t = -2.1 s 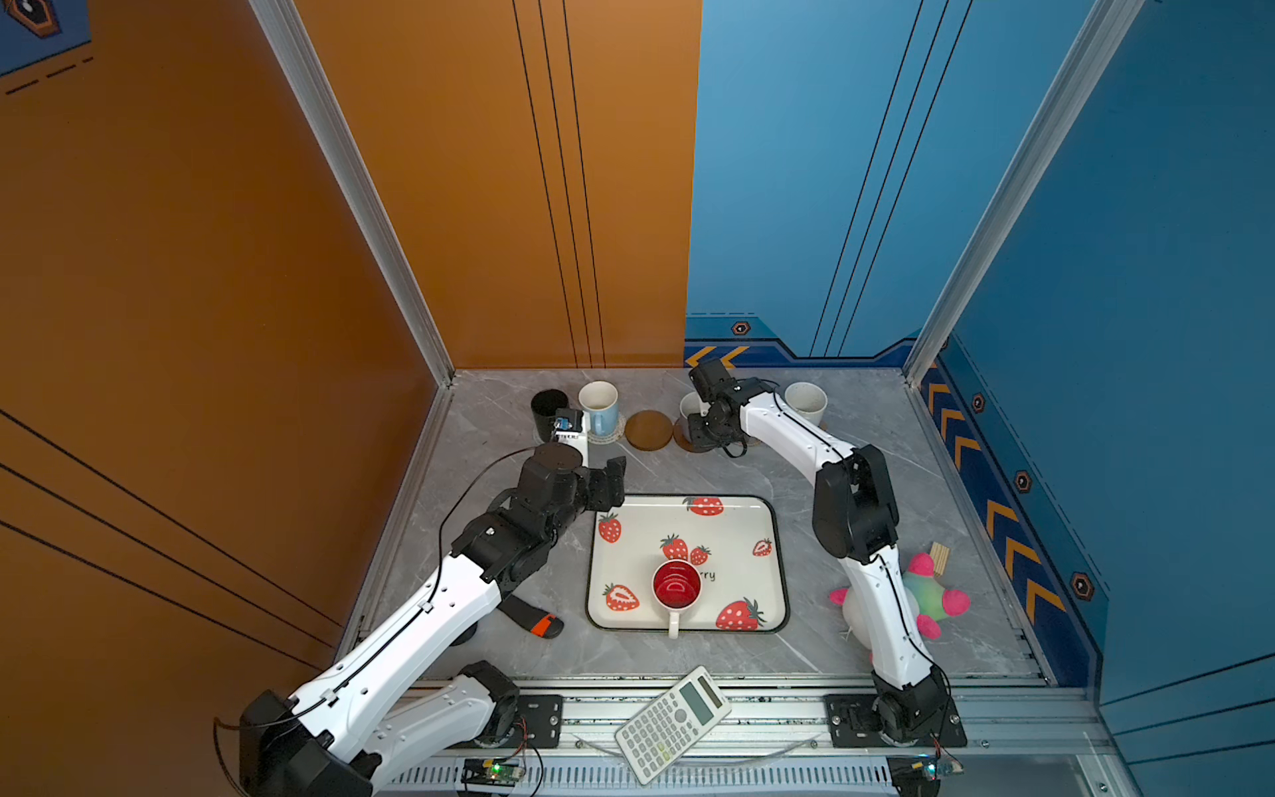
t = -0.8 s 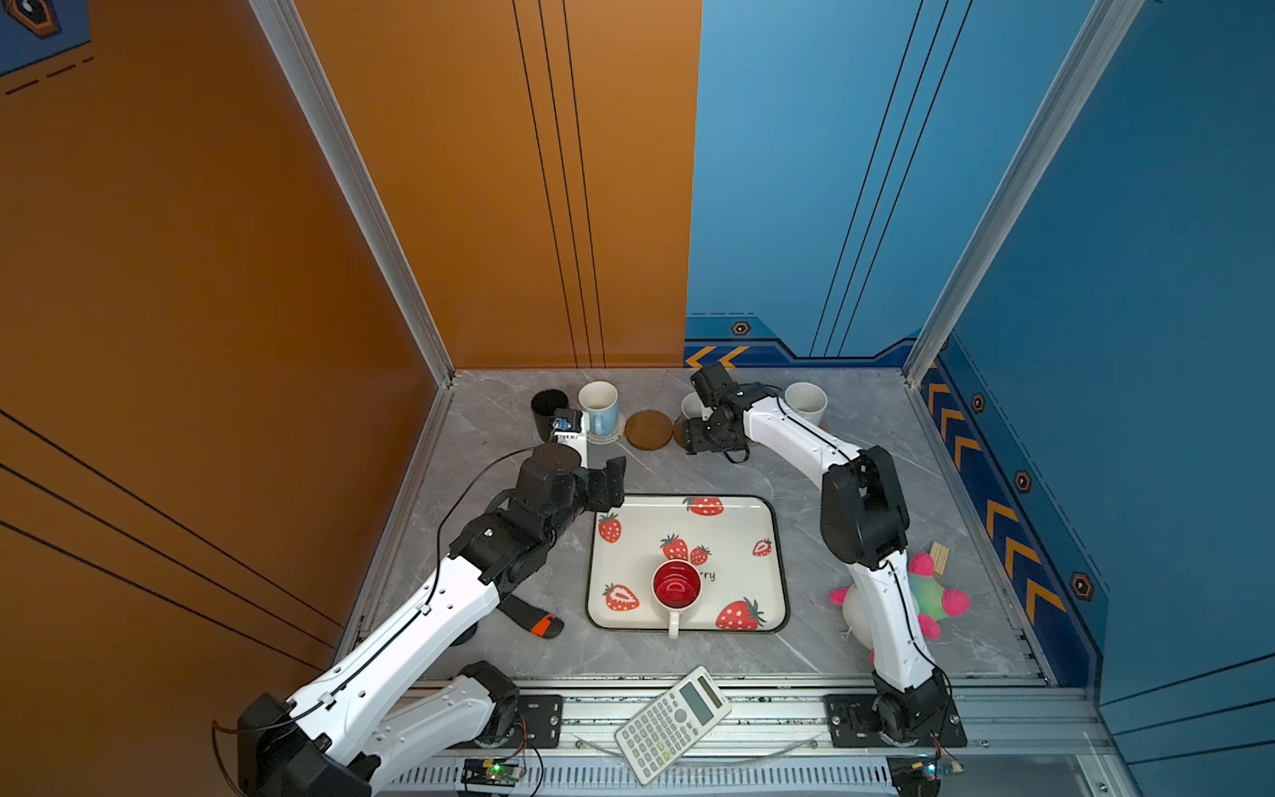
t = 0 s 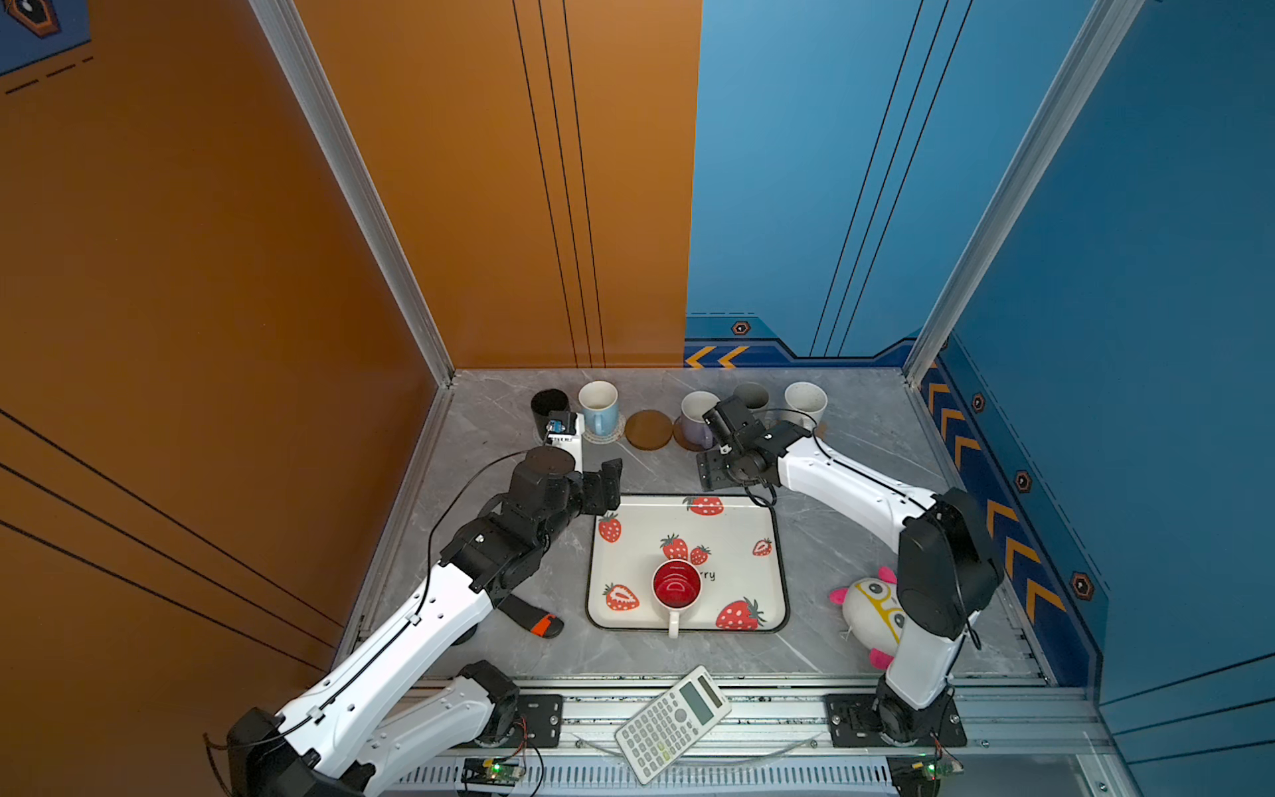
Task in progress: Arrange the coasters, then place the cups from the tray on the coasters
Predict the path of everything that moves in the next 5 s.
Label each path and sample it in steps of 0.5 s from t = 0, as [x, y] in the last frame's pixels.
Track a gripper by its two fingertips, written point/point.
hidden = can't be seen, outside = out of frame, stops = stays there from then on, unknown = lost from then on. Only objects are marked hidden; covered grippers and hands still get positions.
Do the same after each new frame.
robot's left gripper: [576, 461]/[620, 464] [582, 465]/[626, 468] [601, 463]/[645, 468] [611, 463]/[655, 469] [623, 454]/[668, 462] [637, 494]/[679, 507] [640, 565]/[681, 581] [641, 609]/[681, 628] [647, 629]/[688, 651] [650, 638]/[692, 661] [653, 642]/[697, 666]
robot's right gripper: [705, 475]/[745, 469] [714, 443]/[763, 442] [696, 441]/[750, 440] [710, 427]/[765, 435] [717, 437]/[771, 447] [733, 433]/[786, 443] [737, 441]/[787, 453] stops

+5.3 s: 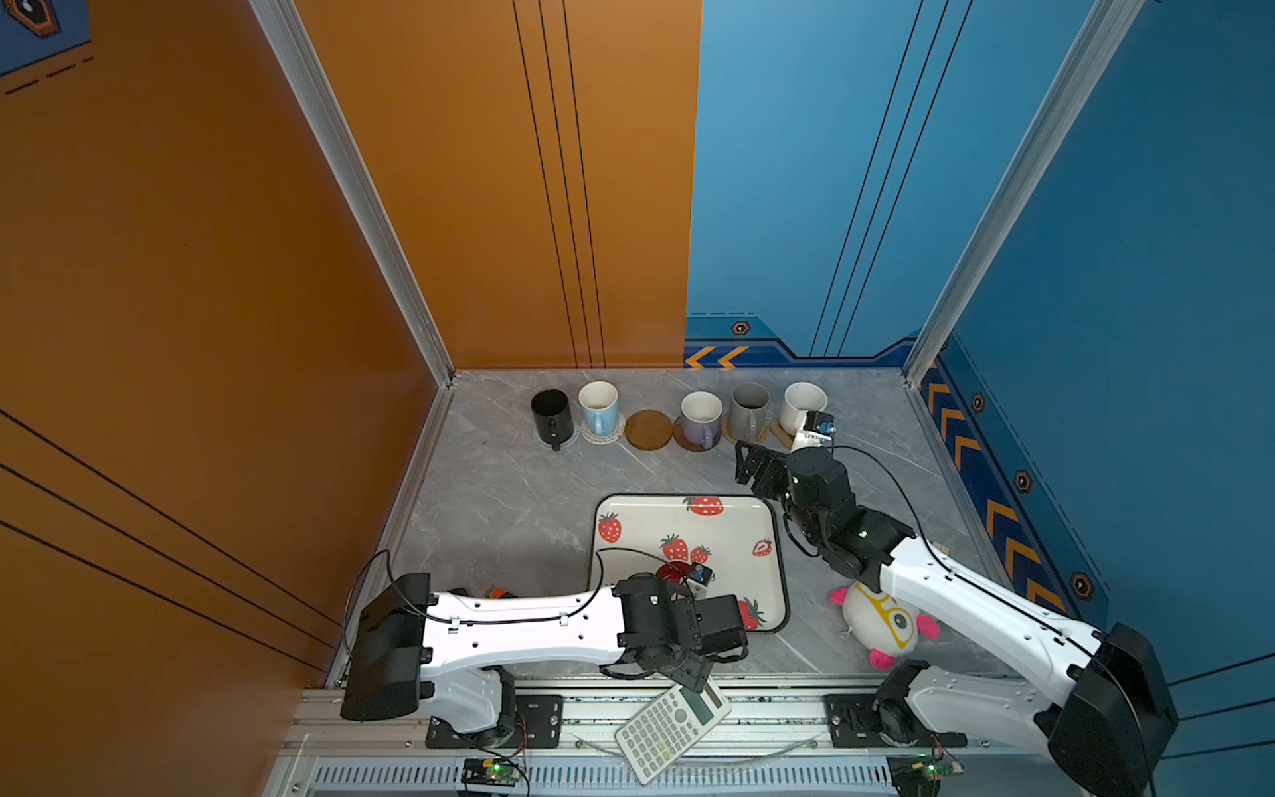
robot's left gripper: [653, 642]/[698, 666] [655, 634]/[692, 653] [661, 627]/[693, 644] [663, 621]/[692, 636] [659, 620]/[684, 633] [660, 617]/[682, 628] [662, 614]/[680, 622] [668, 616]/[675, 620] stops

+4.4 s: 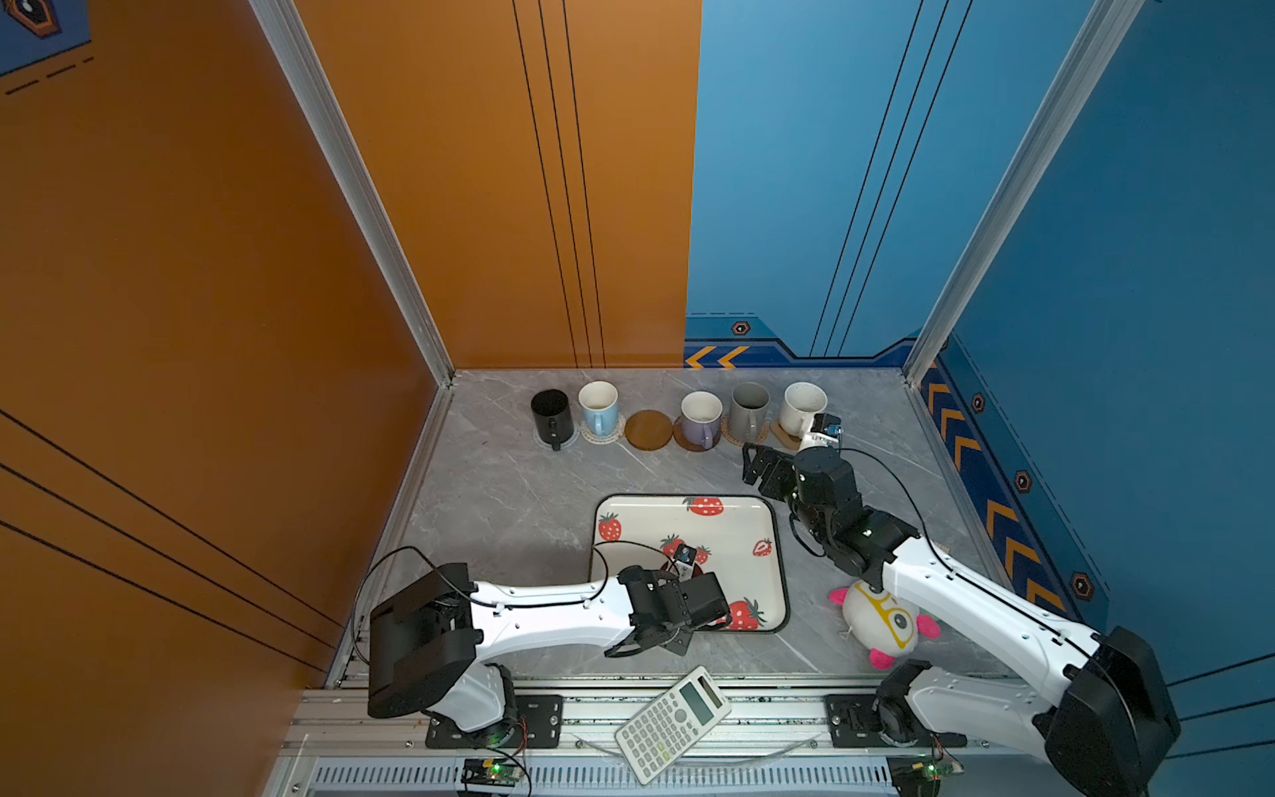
white mug with red interior: [677, 586] [677, 582] [677, 578] [674, 570] [667, 553] [661, 530] [657, 501] [653, 469] [651, 442] [650, 425] [649, 416]
robot's left gripper: [662, 617]/[670, 621] [659, 614]/[667, 617] [659, 608]/[667, 611] [657, 602]/[665, 605] [648, 586]/[656, 588] [640, 563]/[648, 565] [645, 533]/[653, 535] [647, 503]/[655, 504] [645, 478]/[652, 479] [654, 462]/[661, 463] [644, 452]/[651, 453]

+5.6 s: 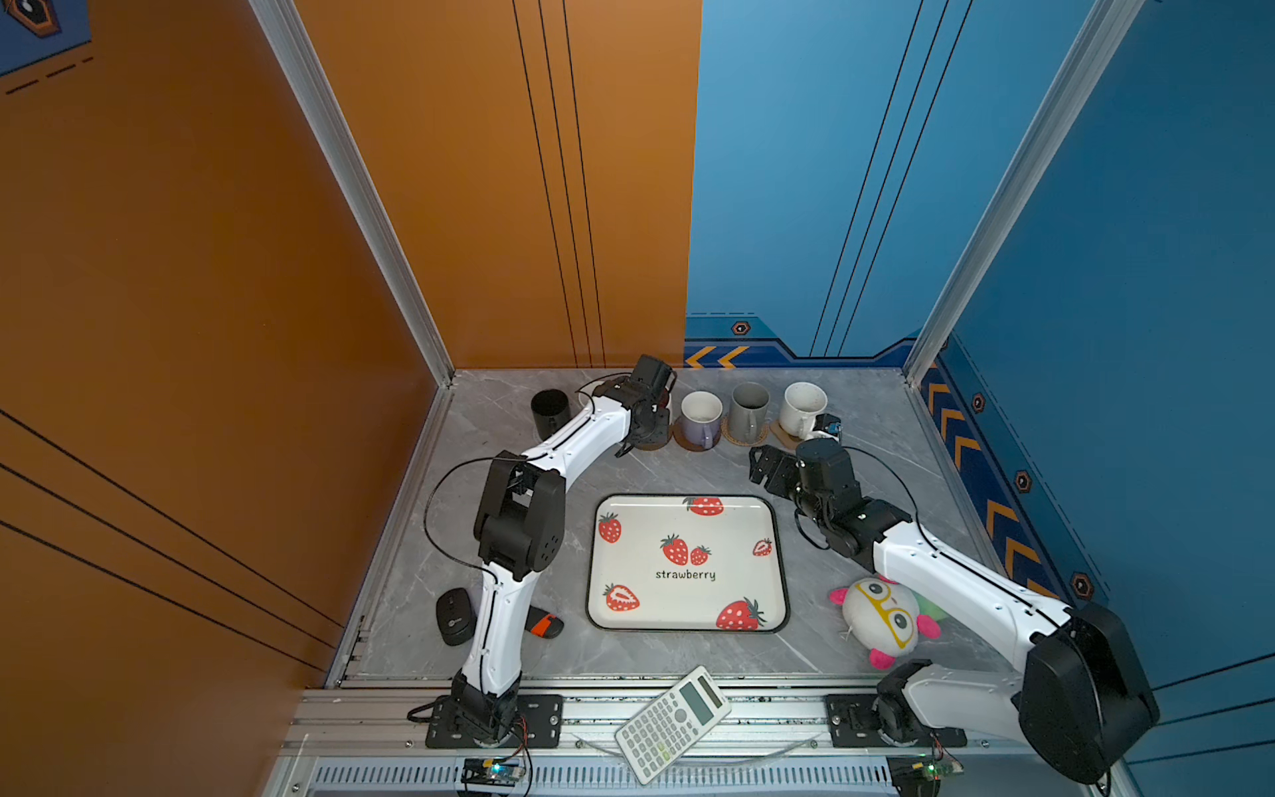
robot's left gripper: [646, 431]/[653, 432] [643, 434]/[650, 435] [642, 442]/[648, 442] [642, 440]/[648, 440] [641, 437]/[647, 438] [640, 437]/[648, 438] [635, 437]/[652, 437] [632, 421]/[660, 421] [617, 419]/[657, 422] [550, 440]/[604, 447] [493, 476]/[547, 471]
robot's right gripper: [754, 452]/[797, 468] [758, 451]/[800, 467] [760, 449]/[802, 466] [761, 450]/[803, 467] [762, 450]/[804, 467] [763, 450]/[805, 467] [765, 449]/[807, 466] [769, 448]/[811, 466] [781, 450]/[825, 468] [798, 461]/[851, 472] [852, 477]/[912, 491]

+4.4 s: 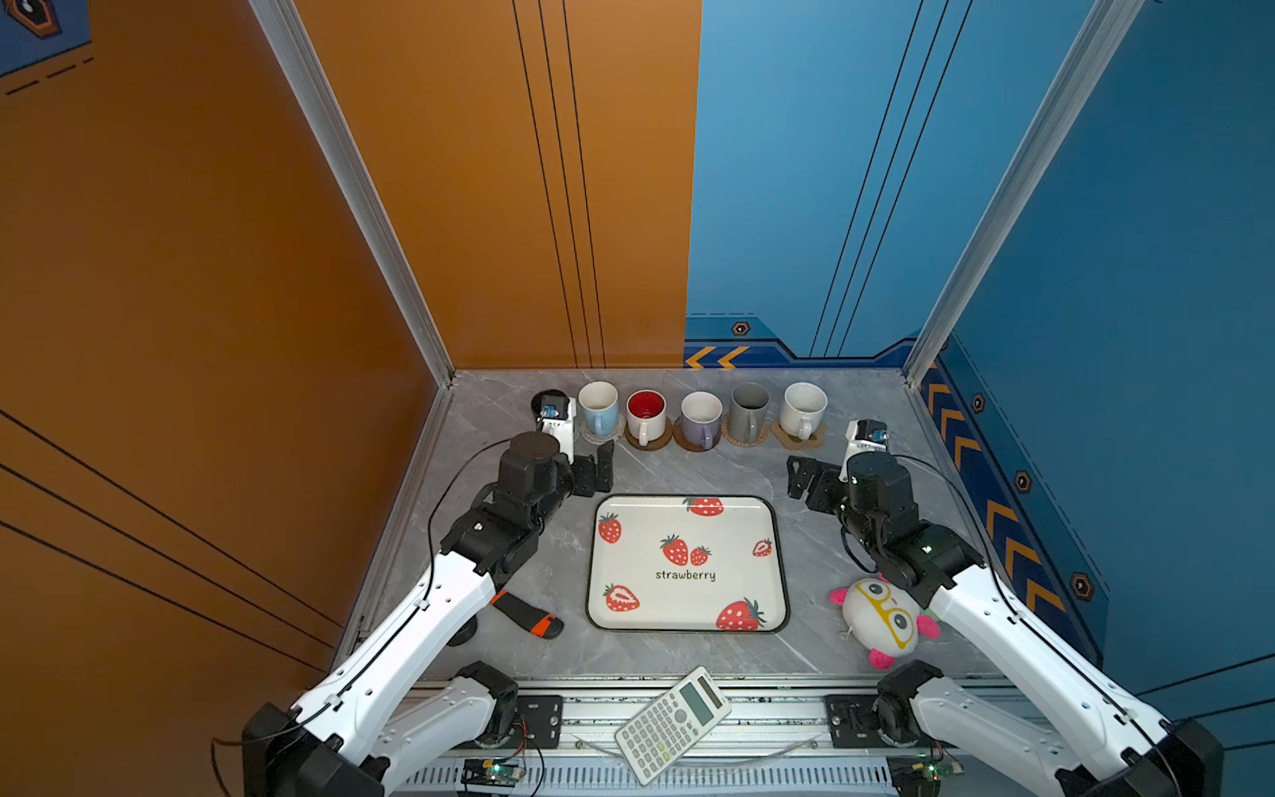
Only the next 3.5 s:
robot's left gripper: [559, 437]/[613, 444] [496, 472]/[550, 468] [491, 475]/[542, 470] [482, 472]/[533, 465] [493, 497]/[541, 492] [499, 477]/[547, 475] stops
robot's right gripper: [792, 460]/[843, 472] [847, 476]/[906, 489] [857, 482]/[915, 495] [857, 485]/[911, 499] [852, 478]/[905, 492] [837, 478]/[888, 488] stops

